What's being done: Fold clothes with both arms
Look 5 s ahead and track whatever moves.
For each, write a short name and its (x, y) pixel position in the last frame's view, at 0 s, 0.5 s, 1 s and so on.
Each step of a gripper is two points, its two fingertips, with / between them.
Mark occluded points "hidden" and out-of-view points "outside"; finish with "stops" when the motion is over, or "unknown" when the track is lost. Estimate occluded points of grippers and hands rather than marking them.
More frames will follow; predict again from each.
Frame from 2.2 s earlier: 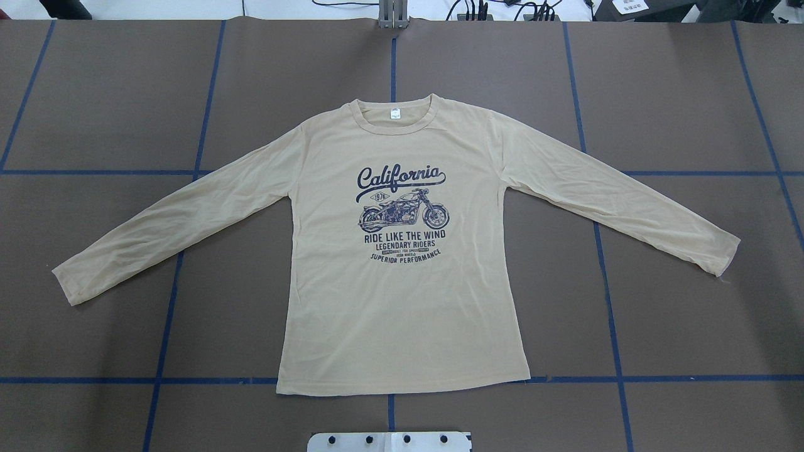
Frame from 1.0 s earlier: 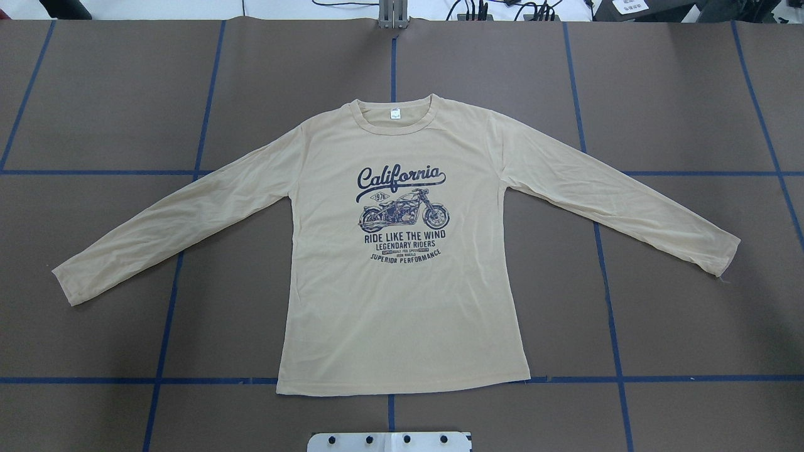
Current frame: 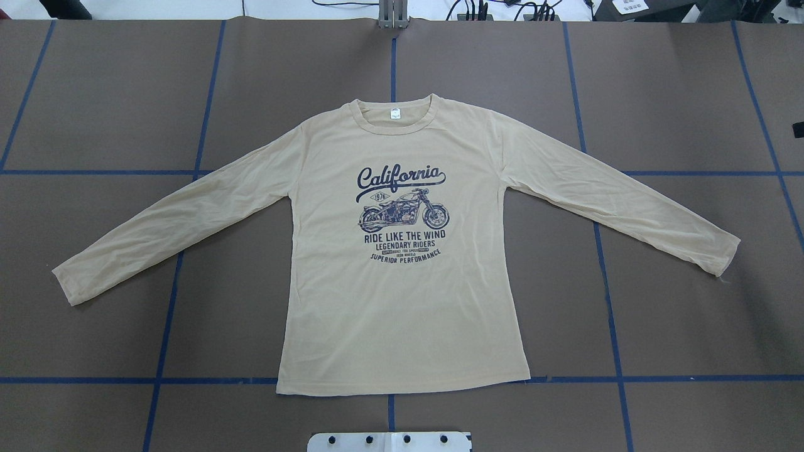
beige long-sleeve printed shirt: (396, 242) (396, 242) (396, 242) (396, 242) (396, 242) (396, 242) (396, 242) (396, 242) (394, 242) (385, 240) (374, 240)
robot's right gripper: (791, 133)/outside (694, 168)/(740, 162) (703, 192)/(743, 189) (718, 222)/(756, 217) (712, 233)/(745, 227) (717, 237)/(747, 232) (719, 238)/(743, 234) (727, 234)/(729, 234) (711, 221)/(711, 221) (653, 163)/(653, 163) (522, 89)/(522, 89)

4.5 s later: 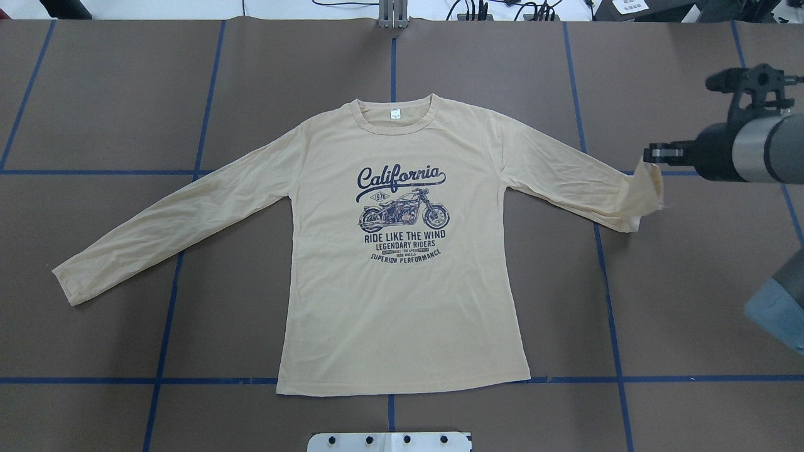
beige long-sleeve printed shirt: (383, 240) (373, 240) (364, 241) stops
robot's left gripper: outside outside outside outside outside outside outside outside/(34, 210) (29, 210)/(67, 234) (37, 240)/(74, 266) (50, 267)/(82, 293)
robot's right gripper: (642, 154)/(642, 154) (508, 85)/(508, 85) (375, 73)/(375, 73) (289, 94)/(289, 94) (224, 79)/(260, 87) (241, 55)/(300, 68) (394, 94)/(454, 97) (565, 149)/(622, 139) (687, 191)/(735, 178) (715, 199)/(760, 185) (716, 198)/(761, 185)

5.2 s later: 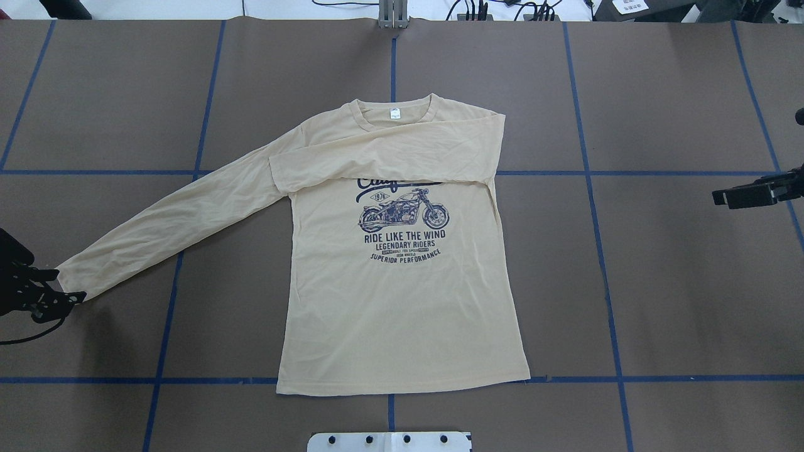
beige long-sleeve printed shirt: (362, 245) (362, 245) (362, 245) (363, 245) (368, 243) (381, 242) (389, 242) (394, 244) stops
robot's left gripper: (57, 274)/(84, 297) (68, 284)/(90, 304) (81, 294)/(86, 299) (83, 287)/(83, 287) (90, 235)/(90, 235) (188, 140)/(188, 140) (306, 80)/(307, 81) (414, 90)/(414, 91) (481, 124)/(485, 124) (486, 127)/(525, 124) (374, 162)/(423, 171)
robot's right gripper: (715, 198)/(761, 185) (715, 199)/(760, 185) (715, 198)/(761, 185) (715, 198)/(761, 185) (715, 198)/(760, 185) (714, 198)/(759, 184) (714, 197)/(759, 184) (714, 197)/(759, 184) (713, 196)/(759, 183) (698, 185)/(744, 175) (623, 183)/(668, 180)

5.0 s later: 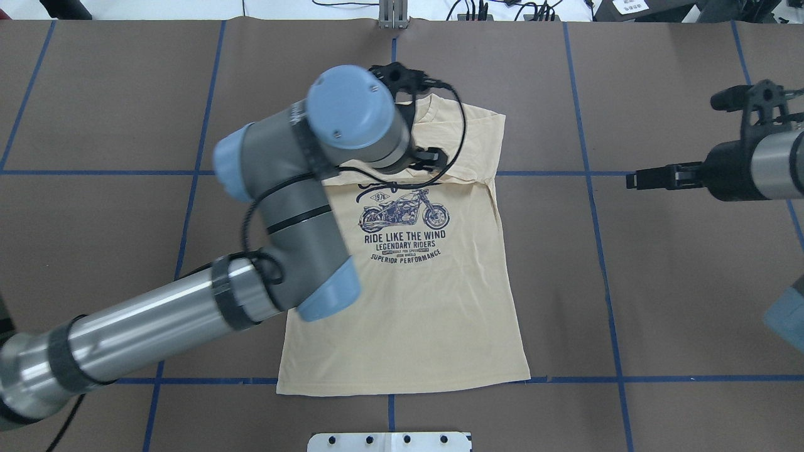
robot's left gripper: (384, 158)/(433, 167) (272, 215)/(319, 228) (244, 311)/(291, 317) (253, 385)/(297, 386) (278, 394)/(308, 396) (275, 380)/(305, 383) (276, 377)/(302, 380) (291, 378)/(294, 378) stops
robot's right gripper: (629, 182)/(674, 178) (541, 228)/(591, 228) (497, 306)/(549, 308) (496, 326)/(548, 327) (495, 327)/(547, 328) (493, 327)/(545, 328) (493, 327)/(545, 328) (495, 329)/(547, 329) (503, 347)/(550, 349) (512, 360)/(536, 361) (512, 362)/(536, 363)

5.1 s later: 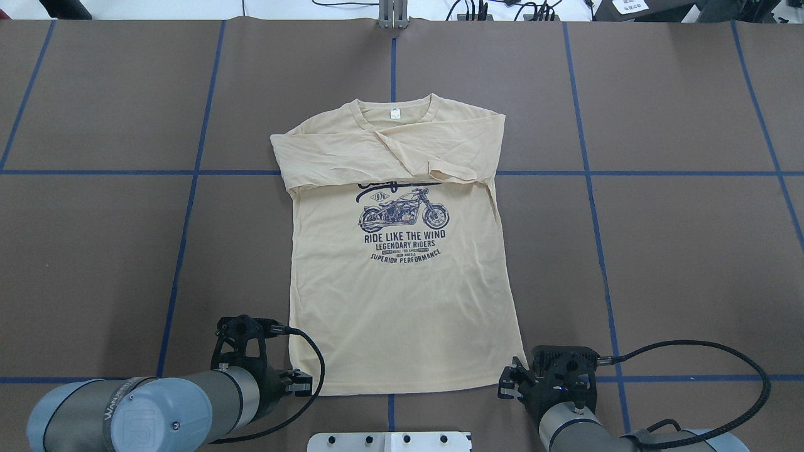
beige long-sleeve printed shirt: (397, 245) (397, 245) (397, 245) (396, 262) (395, 296) (393, 300) (390, 282) (390, 269) (390, 257) (391, 250) (391, 250)
robot's left gripper: (296, 374)/(297, 374) (297, 374)/(298, 374) (297, 375)/(298, 375) (298, 374)/(299, 374) (281, 398)/(283, 398) (250, 424)/(251, 424) (283, 337)/(284, 337) (262, 229)/(263, 229) (255, 207)/(256, 207) (263, 196)/(265, 197) (276, 192)/(277, 192)
robot's right gripper: (512, 362)/(535, 363) (516, 364)/(529, 364) (517, 365)/(529, 365) (520, 364)/(520, 364) (527, 380)/(528, 380) (555, 416)/(556, 416) (500, 328)/(501, 328) (490, 234)/(490, 234) (496, 196)/(497, 196) (489, 175)/(490, 175) (489, 175)/(490, 175)

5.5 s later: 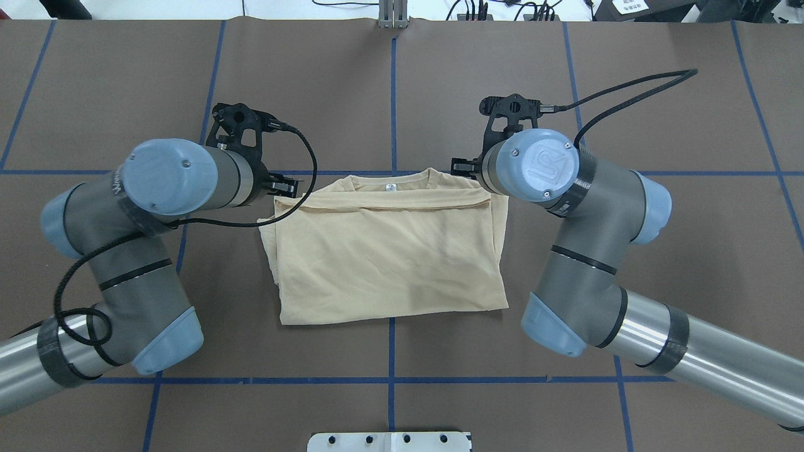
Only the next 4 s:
beige long-sleeve printed shirt: (391, 250) (391, 250) (391, 250) (391, 250) (391, 250) (390, 250) (361, 240) (306, 200) (289, 186)
robot's left gripper: (259, 178)/(292, 186) (247, 230)/(295, 235) (269, 286)/(313, 287) (276, 298)/(311, 300) (289, 312)/(311, 313) (292, 306)/(292, 306) (238, 229)/(239, 230) (228, 112)/(228, 113) (213, 74)/(235, 84)
robot's right gripper: (471, 172)/(499, 174) (500, 178)/(550, 175) (524, 171)/(574, 166) (525, 169)/(575, 165) (525, 170)/(575, 165) (525, 171)/(575, 166) (524, 172)/(574, 168) (523, 174)/(573, 170) (495, 177)/(545, 175)

